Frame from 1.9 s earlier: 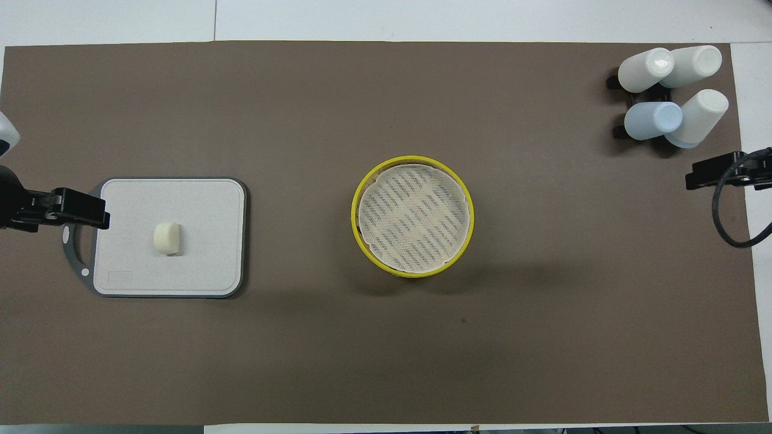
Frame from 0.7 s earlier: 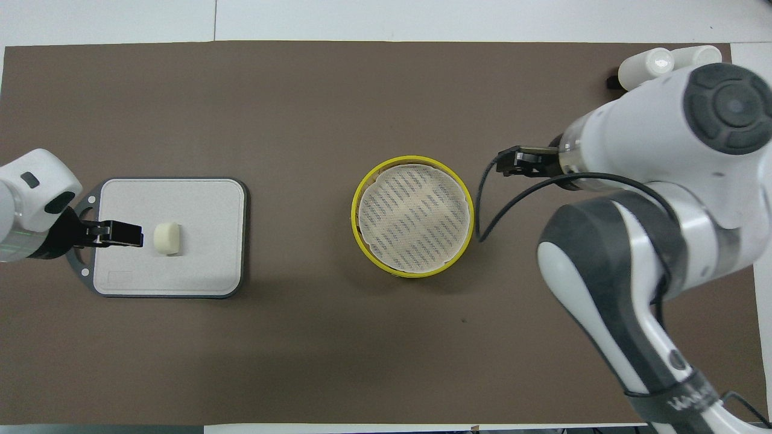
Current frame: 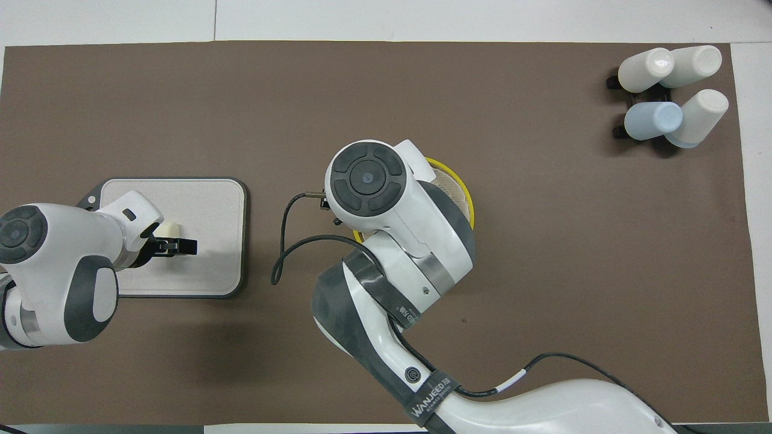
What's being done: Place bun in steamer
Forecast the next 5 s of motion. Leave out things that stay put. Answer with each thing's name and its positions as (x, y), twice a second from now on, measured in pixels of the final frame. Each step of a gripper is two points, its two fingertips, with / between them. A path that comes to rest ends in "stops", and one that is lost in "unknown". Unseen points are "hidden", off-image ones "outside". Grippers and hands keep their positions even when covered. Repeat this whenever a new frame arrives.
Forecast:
small white bun: (168, 239) (168, 239) (169, 238) (167, 229) (162, 202) (293, 192) hidden hidden hidden (410, 229) hidden
yellow-rimmed woven steamer lid: (413, 216) (413, 216) (413, 216) (421, 217) (486, 156) (573, 110) (610, 103) (612, 109) (612, 112) (602, 125) (529, 162)
robot's left gripper: (190, 247)/(147, 248) (191, 245)/(149, 244) (183, 243)/(165, 243) (178, 238)/(165, 238) (166, 211)/(152, 212) (300, 190)/(285, 194) (397, 219)/(383, 221) (418, 230)/(404, 231) (433, 230)/(394, 236) (377, 206)/(330, 219) (255, 188)/(203, 204)
robot's right gripper: (394, 212)/(345, 206) (383, 219)/(335, 214) (380, 224)/(342, 221) (362, 219)/(354, 218) (412, 165)/(406, 166) (522, 120)/(516, 122) (557, 118)/(551, 119) (555, 122)/(550, 123) (557, 122)/(551, 123) (549, 126)/(544, 127) (452, 154)/(446, 154)

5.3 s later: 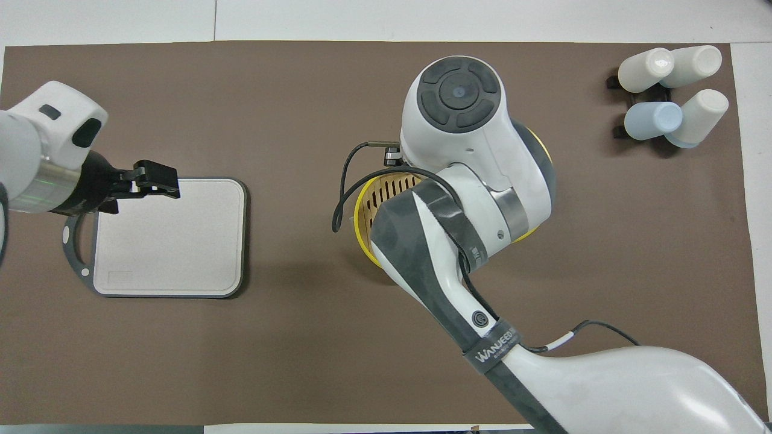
yellow-rimmed woven steamer lid: (487, 183) (441, 198) (416, 209) (405, 213) (405, 215) (410, 215) stops
robot's left gripper: (175, 190)/(118, 205) (105, 207)/(42, 217) (97, 219)/(31, 225) (85, 216)/(17, 220) (85, 204)/(18, 208) (89, 201)/(22, 205) stops
robot's right gripper: (426, 171)/(421, 170) (381, 185)/(376, 184) (359, 196)/(354, 196) (343, 208)/(338, 207) (345, 214)/(340, 214) (352, 214)/(347, 214) (356, 212)/(352, 212) (357, 211)/(352, 211) (389, 187)/(348, 190) (556, 117)/(496, 125) (682, 129)/(614, 132)

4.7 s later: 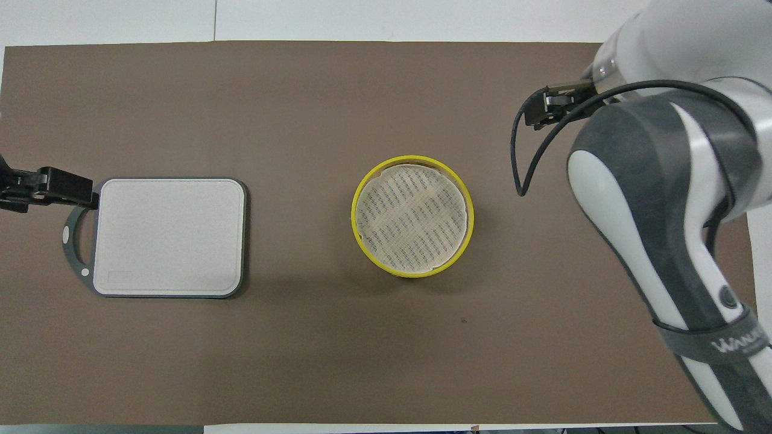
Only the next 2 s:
robot's right gripper: (608, 117)/(545, 122) (706, 145)/(638, 146) (737, 169)/(671, 170) (754, 174)/(688, 172) (744, 172)/(679, 174)

